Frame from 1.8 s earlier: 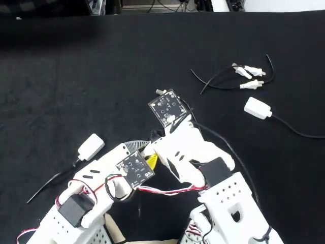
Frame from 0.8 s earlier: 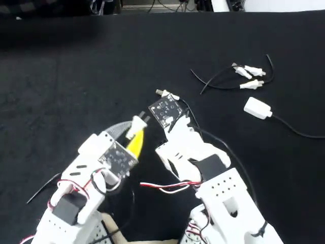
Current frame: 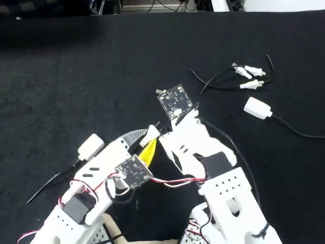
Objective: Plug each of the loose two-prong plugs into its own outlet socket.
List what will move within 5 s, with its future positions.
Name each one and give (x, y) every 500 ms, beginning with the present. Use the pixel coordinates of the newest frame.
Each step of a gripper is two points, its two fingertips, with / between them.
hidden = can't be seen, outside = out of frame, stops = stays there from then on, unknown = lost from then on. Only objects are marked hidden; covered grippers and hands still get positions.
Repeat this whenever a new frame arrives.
white two-prong plug with black cord: (150, 135) (155, 147) (155, 147) (150, 138) (133, 128) hidden hidden hidden hidden hidden hidden
left gripper: (149, 130)/(156, 138) (153, 143)/(159, 152) (153, 144)/(157, 151) (147, 137)/(152, 143) (129, 129)/(135, 133) (113, 127)/(120, 131) (104, 131)/(111, 135) (91, 131)/(97, 134) stops
right gripper: (161, 128)/(173, 124) (162, 124)/(176, 120) (162, 122)/(176, 120) (161, 124)/(176, 121) (173, 119)/(188, 117) (182, 115)/(199, 115) (183, 116)/(201, 116) stops

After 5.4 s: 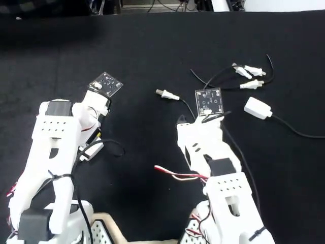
left gripper: (92, 134)/(99, 137) (92, 135)/(99, 138) (99, 138)/(106, 141) (99, 140)/(105, 143) (93, 142)/(100, 145) (90, 144)/(96, 148) (85, 154)/(92, 158) (85, 154)/(92, 158) (88, 149)/(100, 158) (87, 143)/(104, 153) (75, 117)/(94, 122)
right gripper: (182, 116)/(201, 116) (182, 116)/(201, 116) (182, 116)/(201, 116) (182, 116)/(201, 116) (182, 116)/(201, 116) (182, 116)/(201, 116) (182, 116)/(201, 116) (182, 116)/(201, 116) (182, 116)/(201, 116) (179, 117)/(198, 117) (168, 122)/(186, 120)

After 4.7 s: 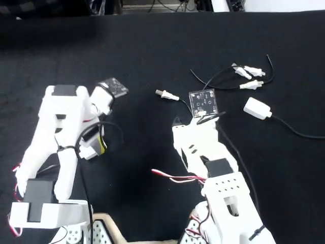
left gripper: (86, 141)/(104, 150) (69, 105)/(89, 107) (55, 90)/(76, 89) (48, 119)/(67, 119) (47, 129)/(63, 129) (44, 132)/(58, 130) stops
right gripper: (177, 118)/(196, 118) (163, 124)/(181, 122) (142, 133)/(159, 127) (107, 146)/(121, 134) (90, 151)/(103, 138) (87, 153)/(99, 139) (90, 150)/(101, 138) (91, 148)/(101, 136) (91, 146)/(99, 137) stops

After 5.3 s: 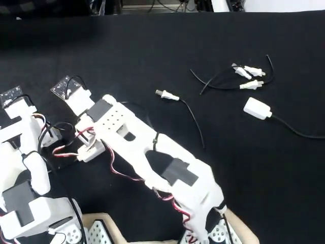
white outlet socket with black cord: (91, 151) (90, 152) (89, 153) (91, 149) (97, 138) (102, 126) (117, 82) (119, 57) (117, 54) (118, 54) hidden
right gripper: (92, 145)/(98, 140) (91, 148)/(96, 142) (89, 150)/(95, 144) (91, 147)/(97, 141) (97, 136)/(103, 130) (104, 124)/(110, 119) (120, 82)/(126, 78) (123, 59)/(130, 56) (121, 57)/(128, 54) (106, 52)/(122, 46) (70, 36)/(90, 28)

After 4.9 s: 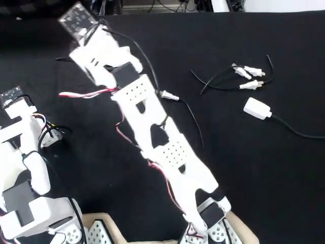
left gripper: (44, 132)/(58, 130) (44, 132)/(58, 130) (44, 132)/(58, 130) (44, 132)/(58, 130) (44, 132)/(58, 130) (44, 132)/(58, 130) (44, 132)/(58, 130) (44, 132)/(58, 130) (44, 132)/(58, 130) (44, 132)/(58, 130) (39, 134)/(51, 131)
right gripper: (73, 45)/(90, 35) (61, 3)/(89, 0) outside outside (222, 64)/(240, 59) (199, 84)/(211, 74) (177, 99)/(184, 86) (165, 100)/(170, 89) (160, 99)/(163, 93) (117, 107)/(121, 101) (86, 123)/(94, 116)

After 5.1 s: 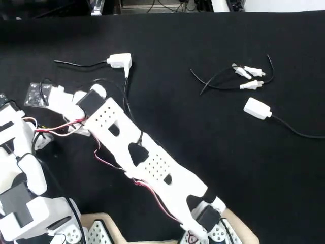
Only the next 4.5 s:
right gripper: (82, 126)/(91, 118) (151, 94)/(157, 83) (226, 110)/(235, 97) (260, 113)/(269, 100) (264, 109)/(271, 97) (263, 105)/(271, 94) (264, 103)/(272, 92) (265, 102)/(273, 92) (262, 100)/(270, 90) (260, 98)/(267, 88)

